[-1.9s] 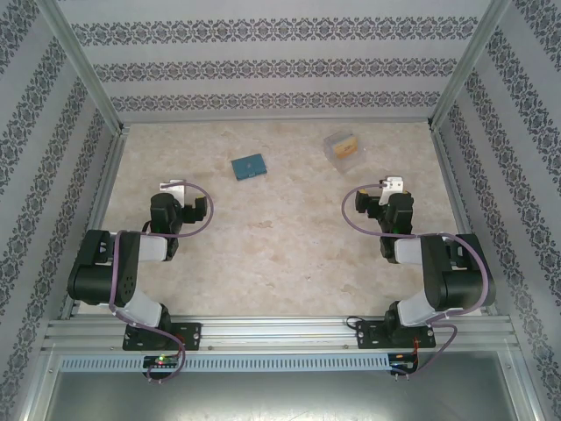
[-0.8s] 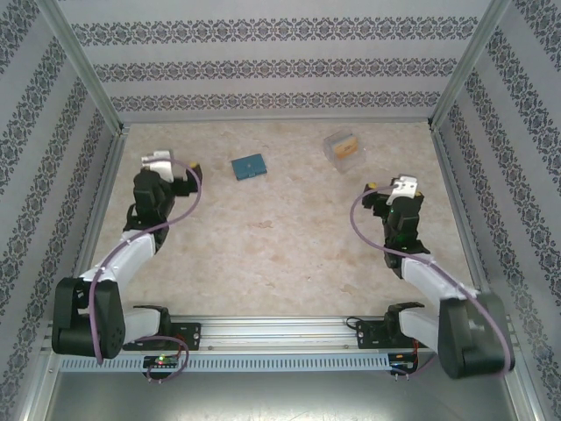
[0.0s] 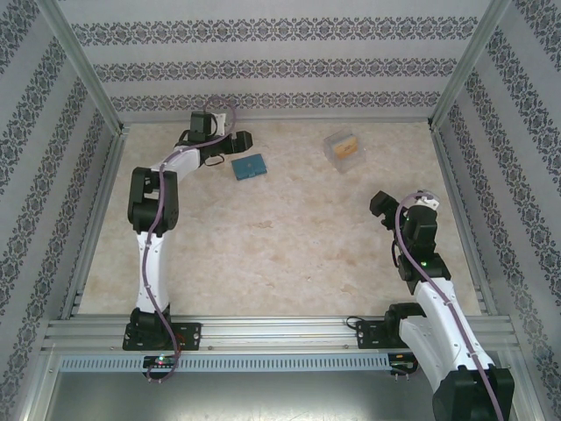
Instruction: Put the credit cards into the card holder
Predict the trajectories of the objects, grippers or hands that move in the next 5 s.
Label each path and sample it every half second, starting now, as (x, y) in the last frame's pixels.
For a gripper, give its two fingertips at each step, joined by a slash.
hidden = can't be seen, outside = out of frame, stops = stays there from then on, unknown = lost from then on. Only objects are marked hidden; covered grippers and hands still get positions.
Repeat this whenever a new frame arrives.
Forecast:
teal card holder: (249, 167) (255, 168) (265, 174) (266, 173) (271, 171) (271, 184) (278, 203) (276, 206) (277, 212) (279, 217) (280, 219)
robot's left gripper: (231, 143)/(250, 141) (240, 167)/(258, 163) (252, 184)/(261, 182) (253, 181)/(261, 178) (260, 173)/(261, 173) (260, 182)/(260, 182) (267, 205)/(267, 205) (267, 208)/(268, 208) (270, 211)/(271, 211) (270, 218)/(271, 218) (273, 220)/(274, 219)
robot's right gripper: (381, 195)/(405, 211) (376, 195)/(399, 210) (350, 189)/(374, 202) (338, 191)/(362, 200) (332, 193)/(357, 202) (309, 196)/(328, 201) (275, 210)/(287, 211) (278, 211)/(291, 213) (281, 209)/(288, 210) (291, 214)/(297, 214) (279, 214)/(289, 216)

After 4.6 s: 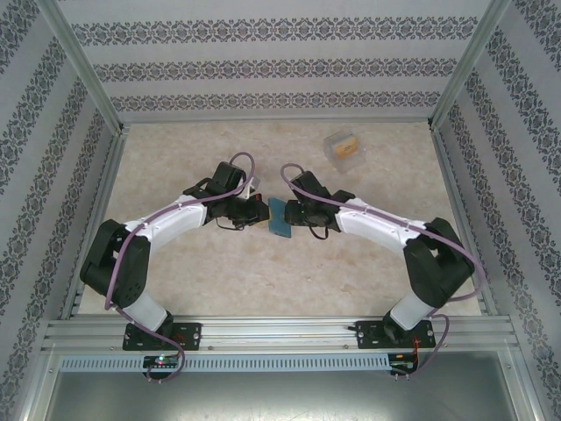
teal card holder: (280, 218) (281, 220) (282, 222) (283, 224) (288, 230) (288, 231) (285, 230) (282, 228) (278, 228) (279, 228) (286, 231)
robot's left gripper: (270, 218)/(271, 218) (273, 220)/(274, 220) (275, 221)/(275, 221) (275, 224)/(276, 224) (269, 229)/(278, 226) (258, 234)/(278, 226) (257, 229)/(274, 220) (262, 226)/(277, 221) (264, 226)/(278, 221) (265, 228)/(277, 224) (264, 232)/(273, 230)
robot's right gripper: (290, 214)/(299, 215) (279, 216)/(289, 218) (285, 217)/(290, 218) (296, 219)/(296, 219) (314, 225)/(314, 225) (302, 216)/(302, 216) (286, 209)/(286, 209) (288, 211)/(288, 211) (285, 207)/(285, 207) (292, 206)/(292, 206) (306, 221)/(315, 223)

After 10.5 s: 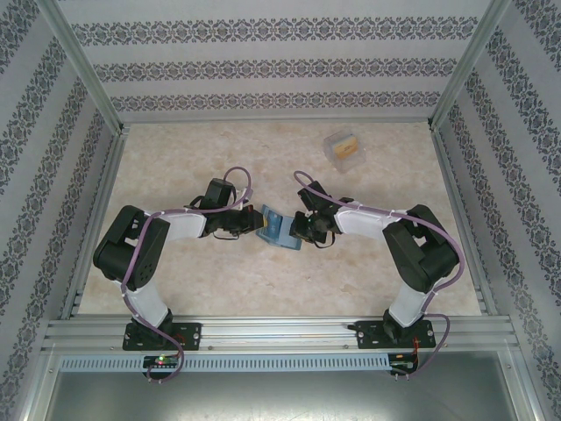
robot's left gripper: (265, 225)/(266, 224) (265, 225)/(266, 224) (265, 225)/(266, 225) (265, 225)/(266, 225) (265, 226)/(267, 225) (261, 227)/(265, 225) (254, 225)/(260, 220) (254, 224)/(261, 219) (254, 226)/(260, 223) (253, 227)/(258, 224) (243, 230)/(250, 225)
robot's right gripper: (294, 234)/(298, 236) (292, 234)/(297, 235) (286, 229)/(290, 231) (281, 225)/(289, 229) (277, 223)/(286, 227) (270, 218)/(281, 224) (268, 221)/(280, 227) (263, 219)/(276, 224) (278, 219)/(291, 224) (279, 215)/(284, 218) (266, 229)/(278, 229)

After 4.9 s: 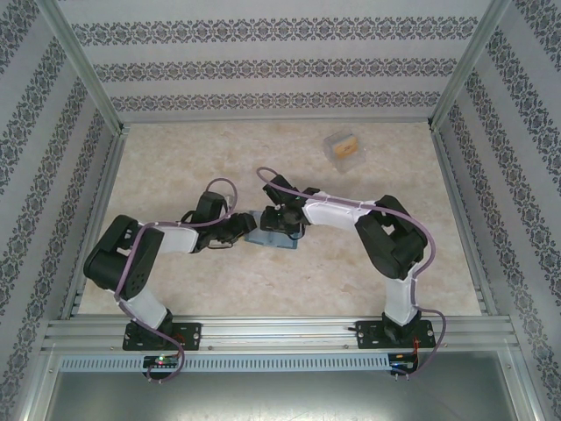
clear plastic card stand: (345, 150) (345, 150) (345, 150) (345, 150) (345, 150) (345, 150) (344, 151) (341, 155) (327, 168) (321, 173) (320, 173)
robot's left gripper: (249, 230)/(257, 225) (218, 222)/(225, 215) (208, 212)/(218, 206) (207, 207)/(232, 199) (202, 210)/(228, 202) (194, 217)/(222, 209) (192, 219)/(220, 211) (192, 219)/(220, 210) (190, 218)/(218, 209) (193, 224)/(220, 214) (188, 224)/(215, 212)
robot's right gripper: (267, 226)/(278, 228) (262, 232)/(277, 230) (269, 200)/(285, 198) (337, 148)/(353, 151) (327, 144)/(343, 140) (319, 140)/(330, 135) (321, 144)/(330, 140) (321, 147)/(325, 144) (307, 172)/(311, 169) (314, 175)/(324, 169) (308, 166)/(323, 161)

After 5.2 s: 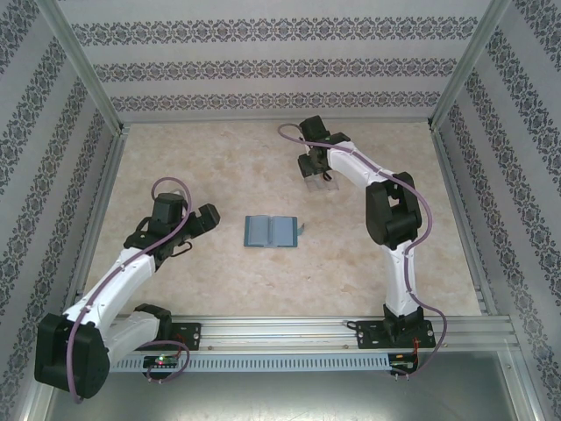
clear plastic card stand: (320, 173) (323, 172) (327, 171) (327, 171) (327, 171) (327, 171) (327, 171) (327, 171) (328, 171) (331, 170) (333, 169)
robot's left gripper: (187, 226)/(214, 214) (184, 227)/(210, 215) (183, 228)/(209, 215) (181, 228)/(207, 215) (195, 224)/(221, 214) (226, 205)/(254, 200) (228, 206)/(255, 201) (229, 207)/(256, 202) stops
robot's right gripper: (309, 169)/(324, 164) (320, 163)/(331, 158) (325, 161)/(325, 161) (324, 159)/(324, 159) (326, 158)/(326, 158) (332, 148)/(332, 148) (327, 154)/(336, 154) (317, 164)/(332, 163) (325, 167)/(338, 164) (330, 165)/(339, 162) (331, 163)/(339, 160)

